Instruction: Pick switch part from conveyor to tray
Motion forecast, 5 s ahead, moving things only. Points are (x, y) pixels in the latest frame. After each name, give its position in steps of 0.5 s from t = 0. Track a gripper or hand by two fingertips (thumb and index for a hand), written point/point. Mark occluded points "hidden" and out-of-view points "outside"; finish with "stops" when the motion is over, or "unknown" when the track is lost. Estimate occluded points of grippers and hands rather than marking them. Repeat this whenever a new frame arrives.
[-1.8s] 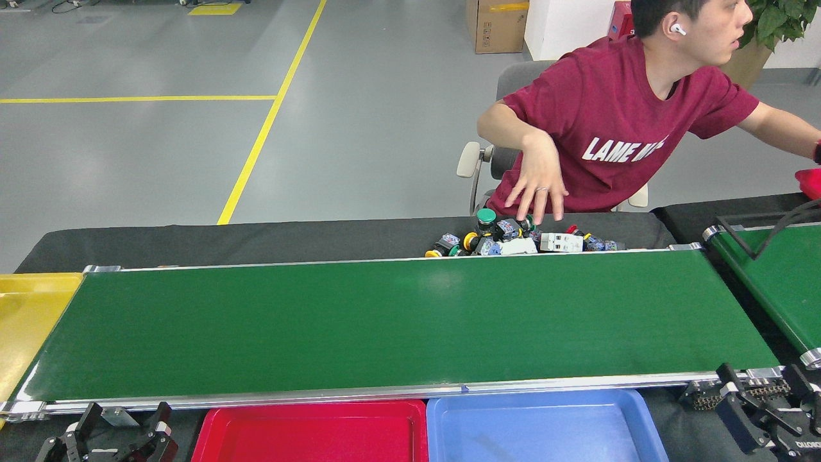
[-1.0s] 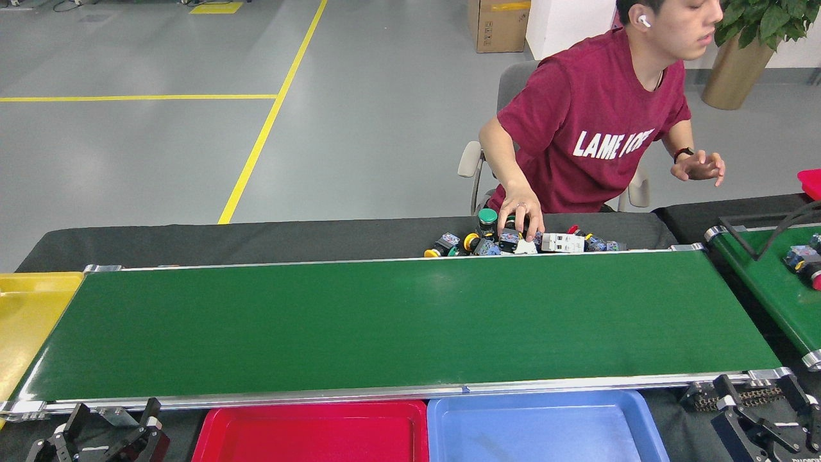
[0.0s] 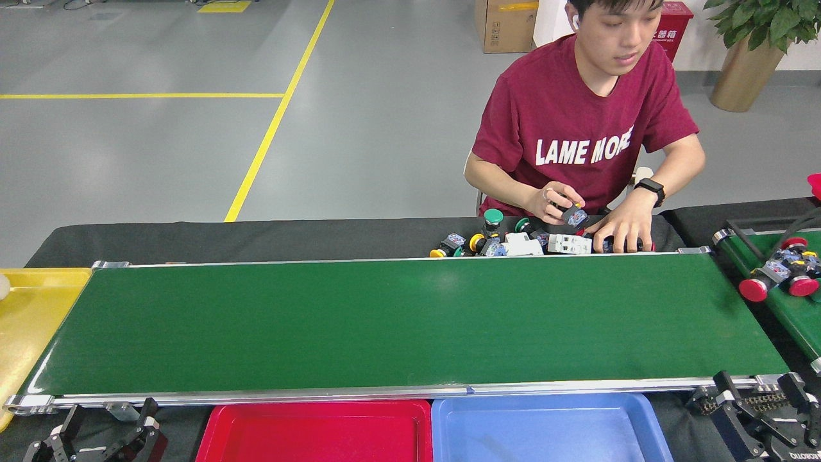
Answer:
green push-button switch: (812, 267) (796, 296) (748, 315) (696, 342) (668, 345) (642, 344) (634, 334) (630, 324) (541, 361) (412, 426) (356, 455)
red push-button switch: hidden hidden hidden (818, 254) (815, 276) (812, 306) (777, 329) (737, 338) (709, 337) (683, 339) (654, 339)
red push-button switch: (797, 273) (756, 287) (719, 299) (701, 310) (682, 319) (663, 325) (650, 315) (635, 304) (608, 305) (579, 308) (552, 307)
red push-button switch: (766, 280) (720, 286) (695, 287) (676, 289) (653, 292) (633, 295) (612, 295) (587, 295) (561, 295) (536, 296) (509, 296)
red push-button switch: hidden hidden hidden hidden hidden (816, 274) (798, 296) (773, 312) (746, 314) (721, 317) (693, 317)
white circuit breaker: (570, 245) (570, 245) (571, 245) (567, 246) hidden hidden hidden hidden (812, 285) (800, 296) (777, 304)
white circuit breaker: (522, 246) (523, 246) (525, 246) (527, 248) (532, 248) (537, 249) (541, 250) stops
red push-button switch: (802, 254) (792, 265) (768, 276) (747, 303) (724, 308) (702, 311) (686, 310) (665, 308) (639, 308) (613, 310) (586, 309)
green push-button switch: hidden hidden hidden (804, 264) (796, 270) (791, 278) (768, 289) (737, 296) (713, 296) (688, 298) (662, 298)
hand on the left: (567, 204)/(584, 205) (803, 225)/(808, 236) (606, 187)/(615, 202) (520, 220)/(482, 223) (512, 230)/(487, 243) (513, 234)/(498, 255) (512, 239)/(500, 255) (511, 238)/(504, 253) (510, 227)/(500, 248) outside outside
hand on the right: (586, 232)/(598, 250) outside (811, 180)/(820, 190) (589, 229)/(602, 243) outside outside outside (742, 202)/(741, 203) (660, 160)/(650, 154) (650, 185)/(649, 189) (625, 215)/(631, 222)
robot's left gripper: (82, 407)/(149, 401) (82, 410)/(149, 404) (84, 415)/(151, 409) (85, 414)/(152, 409) (86, 410)/(153, 405) (85, 411)/(152, 405) (81, 410)/(148, 404) (77, 410)/(145, 405) (58, 417)/(129, 410) stops
robot's right gripper: (779, 377)/(719, 375) (779, 378)/(718, 376) (774, 380)/(714, 377) (773, 381)/(713, 378) (764, 382)/(705, 380) (657, 348)/(606, 351) (653, 321)/(615, 320) (626, 312)/(611, 312) (554, 326)/(540, 337) (416, 393)/(386, 444) (534, 290)/(494, 318)

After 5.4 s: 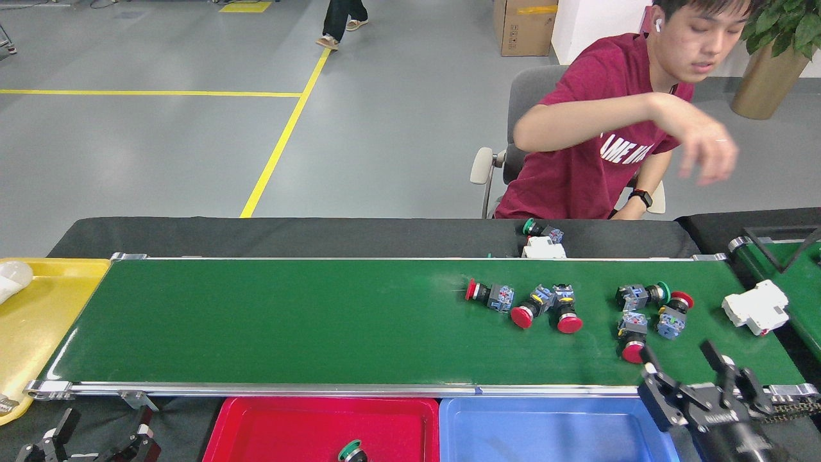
red push-button switch: (632, 338) (606, 338) (584, 339) (556, 330) (498, 346) (383, 432) (367, 430) (363, 431) (363, 430) (368, 428) (376, 427)
red push-button switch: (532, 307) (506, 307) (488, 307) (466, 307) (441, 306) (414, 305) (380, 304) (351, 305) (325, 304) (333, 326) (326, 398)
red push-button switch: (490, 295) (465, 295) (447, 294) (425, 293) (401, 292) (375, 291) (343, 292) (312, 293) (288, 290) (277, 291) (267, 288)
red push-button switch: (673, 314) (647, 316) (630, 320) (609, 320) (584, 318) (557, 318) (522, 314) (492, 313) (464, 312) (450, 312) (436, 311)
white circuit breaker: (756, 308) (729, 311) (714, 315) (694, 317) (667, 317) (639, 315) (604, 310) (571, 308) (546, 308) (531, 306) (519, 301)
white circuit breaker: (544, 250) (580, 246) hidden hidden hidden (808, 300) (766, 306) (721, 302) (695, 303) (681, 307) (669, 312)
green push-button switch: hidden hidden hidden hidden hidden hidden hidden (815, 294) (816, 329) (776, 329) (745, 332)
red push-button switch: (566, 308) (539, 309) (521, 310) (499, 310) (473, 309) (446, 308) (412, 307) (381, 307) (360, 300) (357, 295) (349, 292)
green push-button switch: (643, 296) (618, 297) (601, 299) (580, 300) (555, 299) (527, 298) (494, 296) (462, 295) (437, 294) (423, 293) (410, 292)
yellow push-button switch: hidden (795, 317) (762, 329) (737, 331) (710, 330) (681, 328) (645, 323) (611, 320) (583, 318) (569, 319) (569, 309)
yellow push-button switch: hidden (820, 300) (816, 307) (799, 326) (772, 346) (743, 347) (705, 341) (670, 335) (642, 335) (629, 337) (615, 341)
green push-button switch: hidden (810, 268) (807, 284) (785, 297) (752, 307) (726, 306) (690, 301) (657, 297) (632, 296) (618, 298) (607, 300)
green push-button switch: (543, 232) (546, 232) (556, 234) (560, 236) (562, 240) (577, 244) (645, 208) hidden (775, 298) (731, 314) (707, 326)
hand on the left: (703, 160)/(727, 177) (589, 228)/(605, 238) outside outside (568, 228)/(544, 251) (596, 229)/(588, 245) (656, 214)/(695, 215) (769, 219)/(805, 213) (472, 198)/(459, 208) (475, 209)/(461, 217) (495, 214)/(481, 220)
robot's left gripper: (76, 411)/(144, 408) (81, 405)/(148, 404) (98, 396)/(163, 397) (111, 387)/(175, 389) (112, 387)/(175, 389) (127, 376)/(189, 380) (276, 330)/(327, 356) (303, 313)/(349, 336) (305, 299)/(346, 317) (331, 313)/(331, 313) (325, 406)/(363, 450)
robot's right gripper: (705, 350)/(649, 354) (726, 411)/(668, 417) (613, 343)/(562, 347) (552, 312)/(544, 313) (512, 320)/(503, 323) (424, 394)/(386, 439) (592, 309)/(543, 324) (691, 414)/(630, 419) (645, 351)/(590, 354) (537, 320)/(487, 325) (544, 309)/(497, 314)

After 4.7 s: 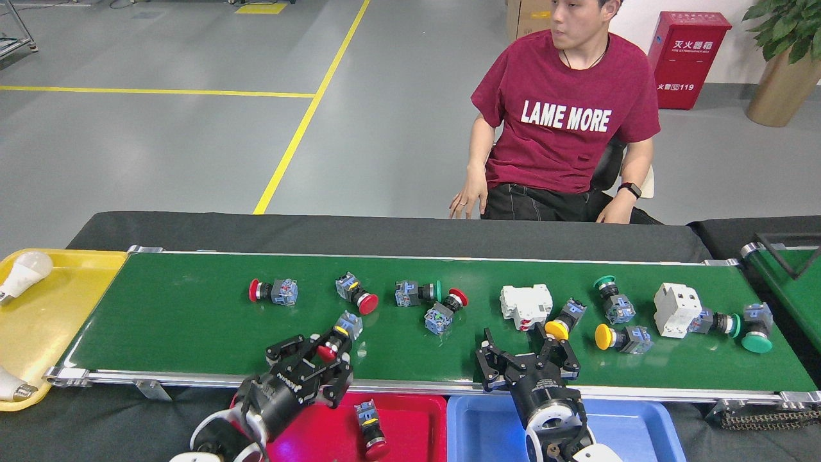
red push-button switch: (371, 427) (379, 427) (376, 427) (361, 430) (347, 434) (346, 434) (347, 433) (353, 431) (363, 429) stops
red push-button switch: (339, 338) (317, 440) (307, 447) (290, 453) (276, 458) (275, 459) (277, 457) (283, 454) (290, 452) stops
red push-button switch: (273, 291) (262, 285) (236, 285) (187, 295) (138, 307) (108, 308) (104, 303) (173, 316) (277, 385) (337, 429) (349, 431)
red push-button switch: (445, 312) (430, 311) (402, 309) (357, 311) (311, 316) (281, 319) (256, 319) (244, 314) (235, 310) (215, 308) (184, 309)
white circuit breaker: (526, 305) (515, 298) (505, 281) (538, 325) (571, 401) (572, 432) (574, 433) (578, 436) hidden hidden hidden
white circuit breaker: (676, 309) (664, 314) (633, 312) (584, 304) (535, 298) (505, 298) (481, 299) (463, 301) (449, 303) (428, 303) (397, 302)
green push-button switch: (757, 329) (736, 335) (705, 331) (654, 319) (605, 309) (575, 309) (551, 311) (533, 314) (520, 314) (499, 305) (477, 296)
red push-button switch: (357, 294) (343, 290) (317, 290) (270, 296) (222, 304) (193, 307) (171, 305) (170, 302) (172, 297) (156, 294) (127, 297)
green push-button switch: (418, 293) (405, 291) (378, 290) (332, 294) (286, 299) (257, 301) (234, 301) (225, 296) (223, 289) (208, 285) (177, 287)
yellow push-button switch: (564, 320) (572, 301) (549, 297) (499, 294) (449, 293) (419, 293) (396, 294) (379, 294) (369, 293) (351, 292) (321, 293)
yellow push-button switch: (623, 339) (609, 342) (581, 339) (534, 332) (487, 327) (457, 327) (431, 328) (412, 329) (398, 329) (377, 328) (346, 328)
green push-button switch: (613, 299) (603, 301) (576, 298) (527, 294) (480, 291) (452, 291) (429, 292) (412, 293) (401, 293) (383, 292) (353, 292)
green push-button switch: (715, 322) (701, 328) (670, 325) (619, 315) (570, 307) (540, 306) (516, 307) (499, 310) (485, 307) (462, 304) (429, 305)
hand on the left: (482, 213)/(468, 219) (503, 215)/(490, 221) (502, 215)/(490, 221) (480, 212)/(469, 219) (458, 210)/(449, 218) (455, 210)/(445, 218) (457, 210)/(447, 218) (466, 211)/(456, 219) (481, 212)/(472, 220) stops
hand on the right: (598, 221)/(604, 226) (599, 223)/(605, 230) (594, 222)/(600, 228) (570, 216)/(576, 222) (546, 211)/(553, 216) (541, 210)/(548, 216) (543, 211)/(550, 216) (553, 213)/(559, 218) (569, 216)/(576, 222) stops
robot's left gripper: (344, 343)/(345, 344) (299, 402)/(340, 444) (142, 390)/(201, 393) (135, 318)/(192, 315) (113, 321)/(170, 314) (90, 311)/(144, 299) (107, 296)/(114, 294) (164, 303)/(169, 303) (254, 392)/(297, 432) (176, 382)/(232, 398) (132, 375)/(190, 382)
robot's right gripper: (535, 327)/(487, 333) (530, 302)/(509, 304) (503, 287)/(501, 287) (535, 293)/(532, 294) (611, 419)/(596, 440) (635, 384)/(599, 414) (708, 331)/(650, 331) (679, 367)/(622, 370) (535, 312)/(487, 319) (493, 304)/(487, 306) (482, 298)/(480, 298)

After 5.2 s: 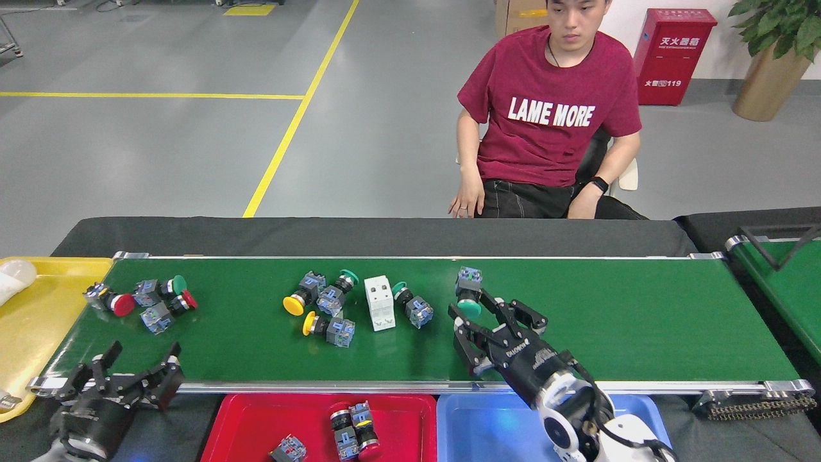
red push-button switch: (285, 454) (282, 454) (280, 455) (276, 457) (278, 459) (278, 459) (267, 450) stops
red push-button switch: (167, 312) (140, 312) (126, 309) (115, 308) (168, 364) (292, 443) (251, 426) stops
white circuit breaker: (380, 303) (348, 303) (319, 305) (289, 307) (263, 308) (239, 309) (214, 308) (189, 308) (161, 308) (132, 308) (115, 303)
green push-button switch: (468, 293) (412, 405) (404, 446) stops
red push-button switch: (109, 300) (68, 306) (38, 310) (32, 311) (30, 311) (29, 311) (37, 305) (36, 305) (36, 305) (30, 308) (22, 309)
green push-button switch: (159, 290) (129, 293) (101, 294) (64, 299) (51, 317) (51, 318) (58, 313) (57, 314) (55, 314) (48, 317) (38, 321)
yellow push-button switch: (304, 294) (272, 295) (245, 296) (216, 299) (192, 300) (169, 300) (148, 298) (123, 299) (97, 298) (71, 301) (55, 302)
yellow push-button switch: (328, 329) (296, 330) (268, 331) (236, 334) (210, 335) (185, 336) (162, 334) (136, 335) (109, 335) (77, 335) (47, 336)
green push-button switch: (336, 293) (306, 294) (279, 295) (249, 298) (225, 299) (201, 300) (178, 298) (154, 299) (126, 299) (98, 300) (68, 308)
green push-button switch: (413, 305) (381, 305) (353, 306) (323, 308) (299, 309) (275, 311) (251, 309) (227, 309) (200, 309) (171, 307) (154, 298)
robot's left gripper: (115, 343)/(170, 344) (95, 318)/(149, 315) (92, 300)/(137, 293) (112, 297)/(126, 295) (163, 341)/(174, 345) (276, 423)/(318, 457) (178, 413)/(231, 426) (117, 396)/(176, 401) (86, 348)/(142, 349) (116, 316)/(167, 315) (115, 302)/(118, 301)
robot's right gripper: (466, 306)/(463, 307) (420, 393)/(389, 443) (495, 311)/(454, 334) (656, 364)/(599, 370) (715, 379)/(653, 381) (719, 383)/(657, 384) (725, 383)/(663, 381) (719, 383)/(657, 382) (715, 383)/(654, 382) stops

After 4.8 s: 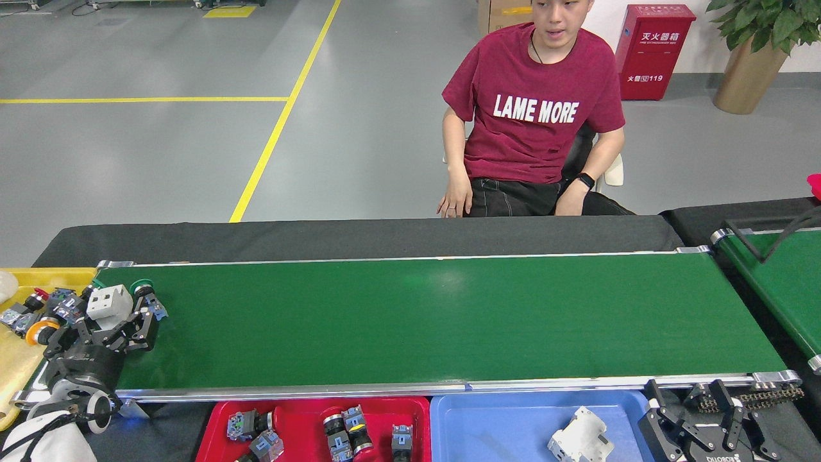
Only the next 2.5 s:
white circuit breaker: (110, 308) (125, 293) (337, 381) (490, 430) (504, 443) (513, 450)
yellow push-button switch: (51, 334) (39, 341) (11, 365) stops
green push-button switch: (77, 302) (53, 320) (31, 342) stops
green push-button switch: (149, 300) (163, 293) (154, 291) (128, 294) (108, 295) (95, 296)
robot's left gripper: (119, 301)/(132, 299) (132, 292)/(133, 292) (320, 372)/(323, 373) (470, 419)/(494, 443) (422, 396)/(475, 429) (138, 425)/(199, 424)

